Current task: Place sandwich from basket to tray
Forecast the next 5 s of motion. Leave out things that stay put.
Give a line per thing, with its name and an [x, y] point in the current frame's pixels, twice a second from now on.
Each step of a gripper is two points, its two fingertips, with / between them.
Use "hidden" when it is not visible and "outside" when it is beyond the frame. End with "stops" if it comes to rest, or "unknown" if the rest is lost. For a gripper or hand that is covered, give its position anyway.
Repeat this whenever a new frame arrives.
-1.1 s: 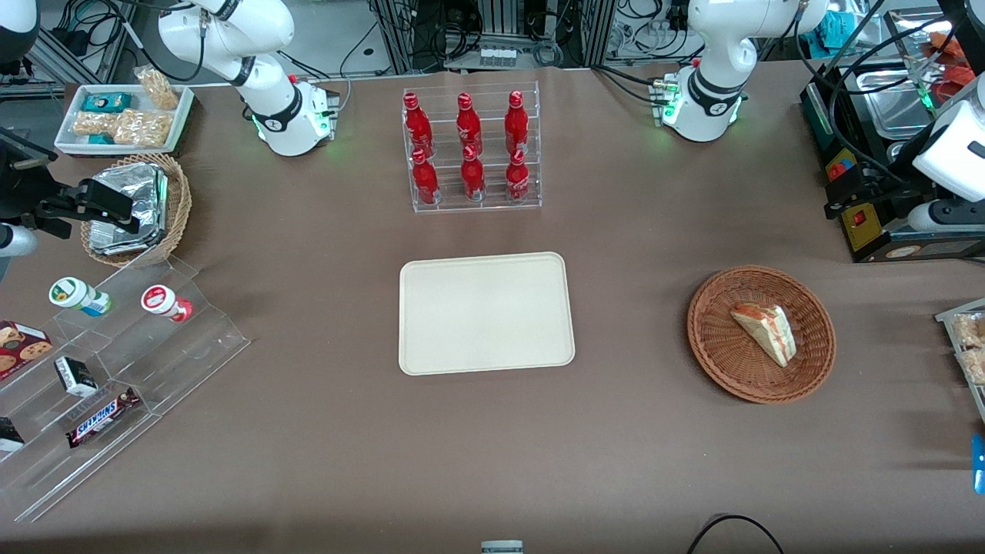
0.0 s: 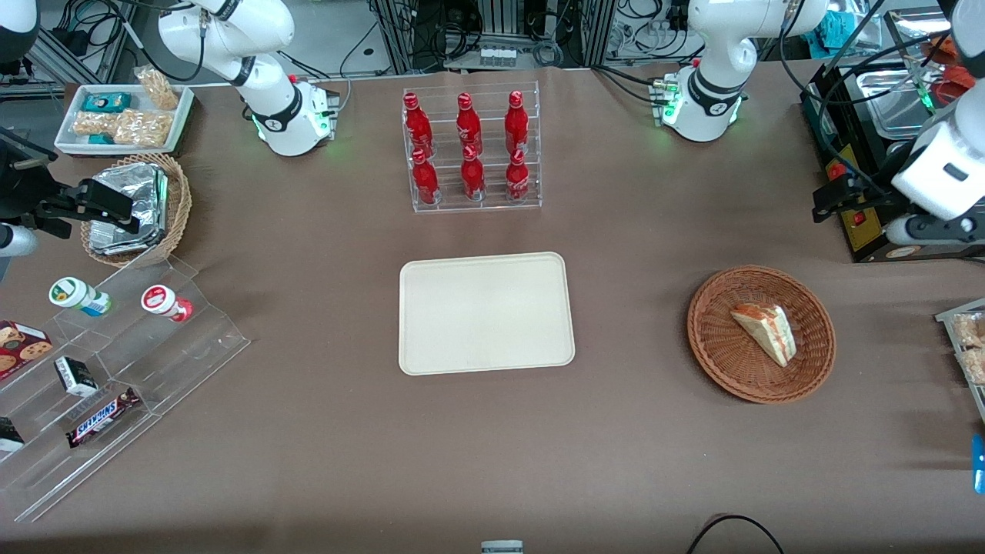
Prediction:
triangular sandwich: [766, 331] [766, 331] [766, 331] [766, 331] [761, 326] [664, 325] [568, 322] [495, 308] stops
gripper: [816, 218]/[877, 217] [784, 288]/[836, 286] [767, 313]/[807, 298] [765, 337]/[787, 305] [758, 321]/[769, 307] [705, 309]/[713, 307] [565, 305]/[571, 304] [489, 292]/[496, 291] [478, 298]/[496, 294] [486, 295]/[528, 283] [581, 316]/[626, 298]

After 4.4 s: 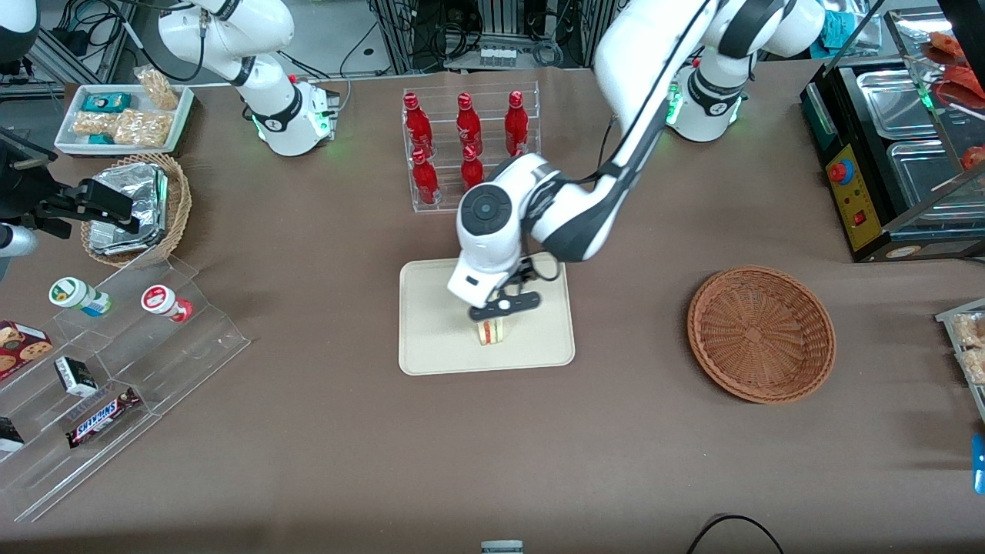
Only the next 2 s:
gripper: [477, 296]/[519, 285] [571, 315]/[615, 297] [666, 285]/[715, 273] [744, 236]/[800, 233] [809, 209]/[871, 211]

